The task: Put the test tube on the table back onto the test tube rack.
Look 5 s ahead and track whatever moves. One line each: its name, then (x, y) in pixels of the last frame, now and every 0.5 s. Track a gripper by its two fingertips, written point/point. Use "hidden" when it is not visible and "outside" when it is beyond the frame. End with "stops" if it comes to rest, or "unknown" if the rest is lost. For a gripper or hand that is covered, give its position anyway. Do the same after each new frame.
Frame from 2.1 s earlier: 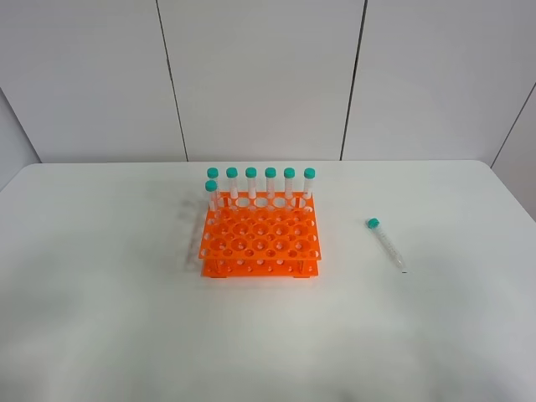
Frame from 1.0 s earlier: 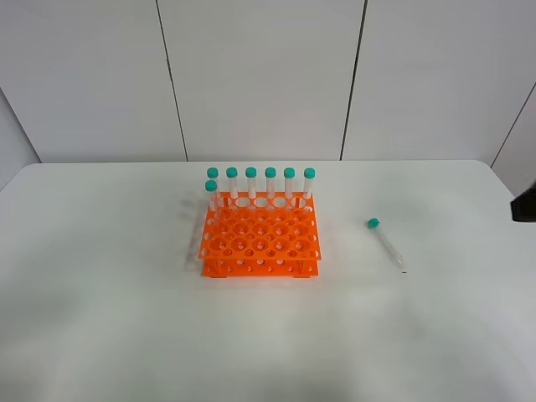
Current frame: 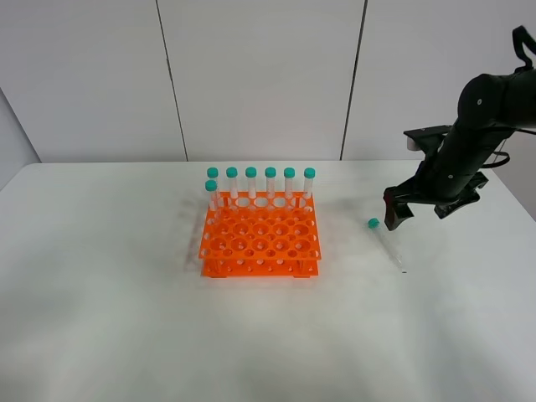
clear test tube with green cap: (388, 245) (388, 245) (388, 245) (388, 245) (388, 245) (388, 245) (388, 245) (388, 244) (390, 238) (407, 180) (366, 175)
right gripper: (390, 229)/(441, 218) (379, 233)/(428, 225) (375, 233)/(423, 225) (370, 244)/(416, 237) (370, 245)/(417, 239) (371, 253)/(417, 246) (373, 257)/(417, 250) (379, 258)/(412, 253) (393, 251)/(404, 250) (410, 199)/(420, 195) (374, 206)/(373, 196)

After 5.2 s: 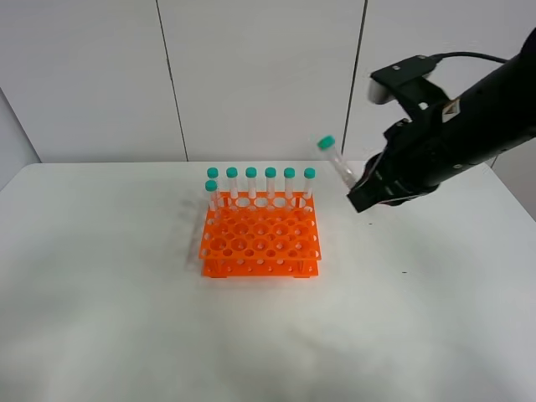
clear test tube with green cap: (347, 173) (309, 207) (276, 217) (274, 198) (274, 197) (274, 196) (273, 196) (271, 198) stops
left gripper: outside outside outside (51, 155)/(47, 163) (140, 153)/(129, 165) (229, 150)/(210, 168) (275, 149)/(253, 169) (274, 150)/(253, 169) (272, 152)/(256, 167) (269, 154)/(260, 163) (267, 155)/(261, 162)
right gripper: (358, 210)/(351, 197) (321, 238)/(315, 226) (287, 244)/(281, 232) (285, 227)/(278, 215) (285, 225)/(278, 214) (285, 224)/(278, 212) (284, 224)/(277, 212) (282, 225)/(275, 214) (280, 226)/(277, 211) (274, 228)/(285, 202) (264, 213)/(294, 190)

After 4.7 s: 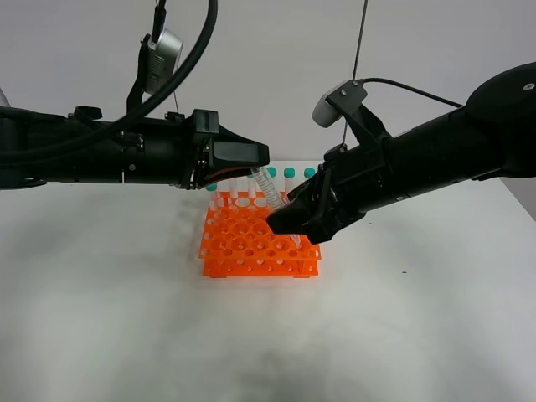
clear test tube with green cap: (274, 201) (274, 201) (274, 201) (274, 201) (274, 201) (274, 201) (274, 202) (274, 202) (254, 194) (205, 173) (157, 153)
left gripper: (268, 155)/(261, 162) (267, 155)/(261, 162) (267, 155)/(261, 162) (267, 155)/(261, 162) (267, 155)/(261, 162) (267, 155)/(261, 162) (267, 156)/(261, 162) (267, 156)/(261, 162) (249, 152)/(245, 156) (202, 141)/(204, 138) (156, 131)/(163, 121)
right gripper: (271, 229)/(289, 199) (280, 203)/(319, 183) (375, 183)/(435, 171) (428, 236)/(475, 228) (480, 289)/(514, 286) (509, 318)/(534, 318) outside outside outside outside outside

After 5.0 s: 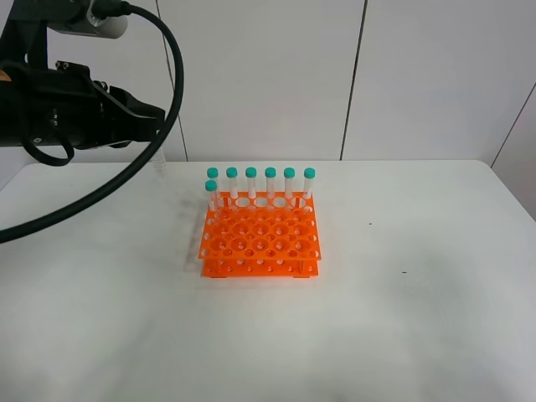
clear test tube with green cap: (157, 153) (207, 165) (258, 176) (237, 173) (237, 182) (234, 186) (234, 186) (234, 191) (234, 195) (234, 203) (234, 205)
left gripper: (156, 131)/(163, 121) (220, 146)/(219, 136) (285, 162)/(274, 151) (263, 148)/(254, 144) (264, 157)/(255, 153) (260, 160)/(251, 156) (258, 160)/(249, 157) (257, 165)/(249, 161) (258, 169)/(249, 166) (257, 179)/(249, 175) (256, 183)/(248, 178)

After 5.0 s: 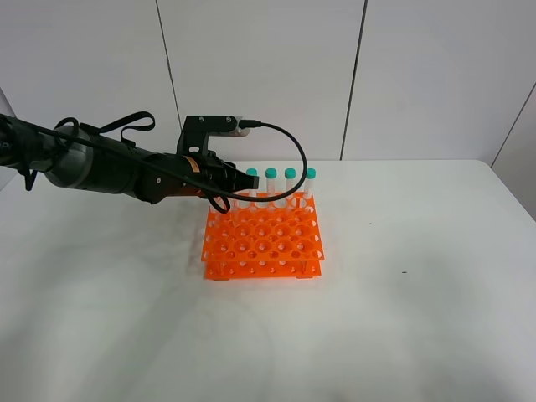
left gripper: (256, 183)/(248, 178) (255, 191)/(247, 186) (256, 197)/(248, 192) (256, 197)/(242, 186) (255, 182)/(234, 168) (248, 154)/(233, 137) (192, 224)/(160, 211) (130, 254)/(88, 249) (73, 259)/(24, 263) (10, 345)/(0, 350) outside

